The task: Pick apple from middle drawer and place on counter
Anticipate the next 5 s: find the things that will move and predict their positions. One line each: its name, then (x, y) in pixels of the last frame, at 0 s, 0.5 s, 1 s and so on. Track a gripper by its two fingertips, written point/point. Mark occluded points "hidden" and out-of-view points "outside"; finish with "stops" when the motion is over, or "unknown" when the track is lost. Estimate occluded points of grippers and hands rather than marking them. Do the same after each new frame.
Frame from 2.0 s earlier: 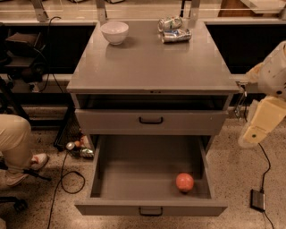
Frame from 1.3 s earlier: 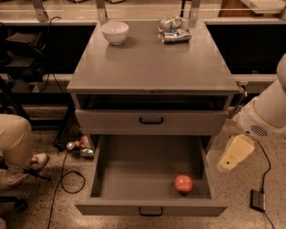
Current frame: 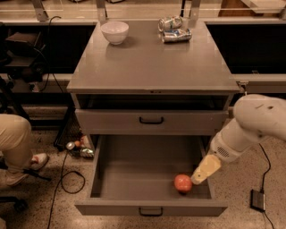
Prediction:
red apple: (183, 183) (183, 183) (183, 183) (183, 183) (183, 183) (183, 183) (181, 184) (178, 185) (175, 187) (174, 185) (174, 179)
robot gripper: (194, 182)/(195, 174) (186, 185)/(187, 177) (178, 187)/(180, 179) (170, 189)/(173, 181) (165, 189)/(170, 181) (162, 189)/(168, 181) (163, 187)/(170, 180) (165, 185)/(173, 179) (166, 186)/(174, 180) (165, 185)/(174, 179) (167, 180)/(175, 173)

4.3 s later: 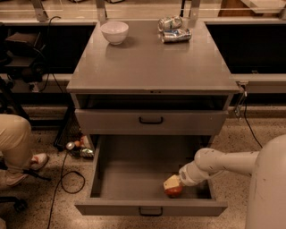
red apple: (173, 187) (174, 181) (180, 179) (188, 179) (194, 174) (209, 158) (214, 152) (215, 135) (218, 105) (207, 81) (193, 65)
robot gripper: (165, 187)/(173, 181) (166, 181)/(175, 175) (172, 180)/(182, 171) (181, 181)/(192, 169) (188, 178)/(198, 163) (203, 166)/(214, 145) (207, 161)/(219, 139) (207, 144)/(221, 121) (209, 116)/(226, 91) (197, 92)/(214, 67) (184, 76)/(201, 53)

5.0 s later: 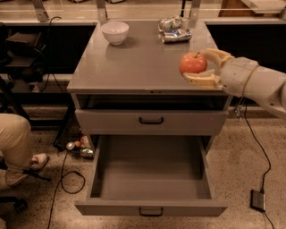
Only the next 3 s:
red apple: (193, 65) (180, 62) (171, 63) (164, 65) stops
robot gripper: (184, 76)/(201, 53) (171, 71)/(186, 51) (163, 71)/(177, 52) (156, 72)/(170, 54) (153, 71)/(168, 53) (153, 73)/(173, 51) (151, 82)/(186, 46)

